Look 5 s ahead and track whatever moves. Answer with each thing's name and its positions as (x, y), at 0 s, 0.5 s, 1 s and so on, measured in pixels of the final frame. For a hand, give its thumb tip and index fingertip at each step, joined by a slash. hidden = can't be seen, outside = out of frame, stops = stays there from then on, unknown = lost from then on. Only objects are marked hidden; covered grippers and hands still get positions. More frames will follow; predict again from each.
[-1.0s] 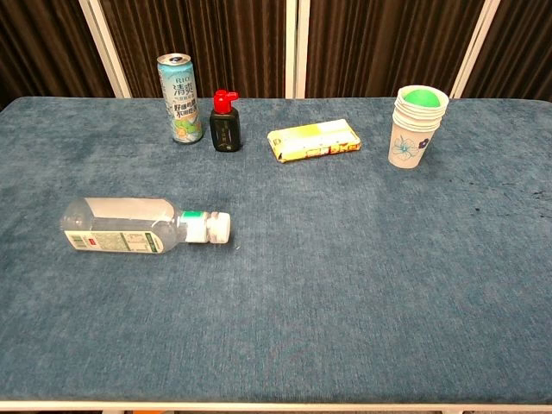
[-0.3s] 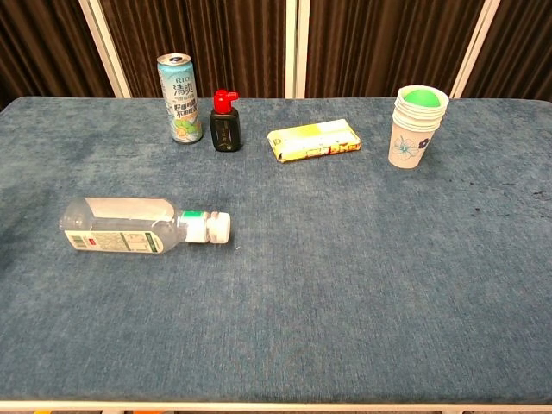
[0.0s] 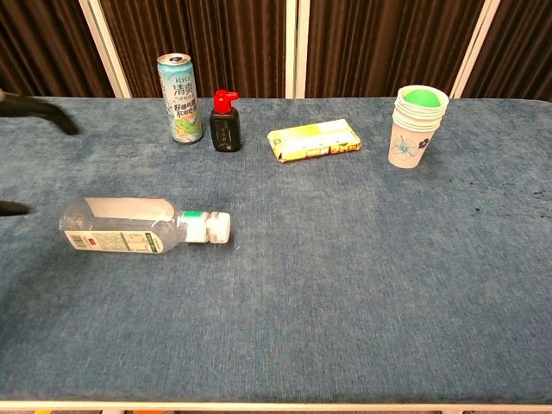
clear plastic bottle: (138, 225) (138, 225) (137, 221) (184, 169) (268, 98) (293, 94) (298, 90) (300, 93) (303, 97) (300, 96) (296, 93)
white bottle cap: (221, 228) (221, 228) (220, 216) (231, 180) hidden hidden hidden hidden hidden hidden hidden
left robot hand: (29, 209)/(76, 132) (112, 242)/(153, 175) (120, 243)/(136, 197) (174, 199)/(174, 140) (259, 141)/(244, 65) (287, 137)/(271, 64) (293, 132)/(277, 60) (294, 135)/(279, 63) (295, 140)/(281, 67) (294, 138)/(279, 66) (292, 135)/(276, 63)

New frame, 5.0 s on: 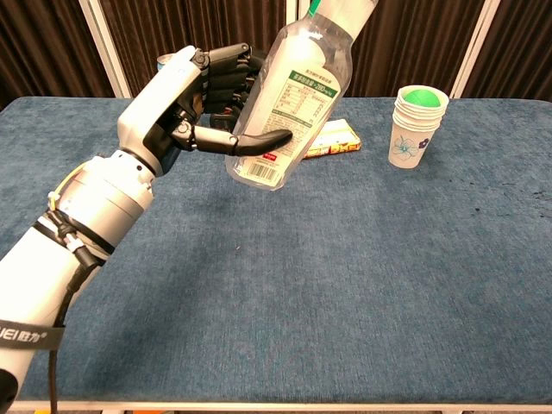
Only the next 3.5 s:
clear plastic bottle: (296, 93) (298, 96) (297, 96) (279, 107) (235, 132) (147, 197) stops
white bottle cap: hidden hidden hidden hidden hidden (521, 41) (441, 159) (335, 229)
left robot hand: (292, 135)/(276, 63) (293, 136)/(278, 65) (292, 136)/(276, 65) (270, 145)/(258, 77) (216, 167)/(211, 106) (133, 218)/(149, 174) (90, 191)/(116, 110) outside
right robot hand: outside outside outside outside outside (528, 66)/(499, 23) (450, 176)/(423, 148) (411, 224)/(377, 182)

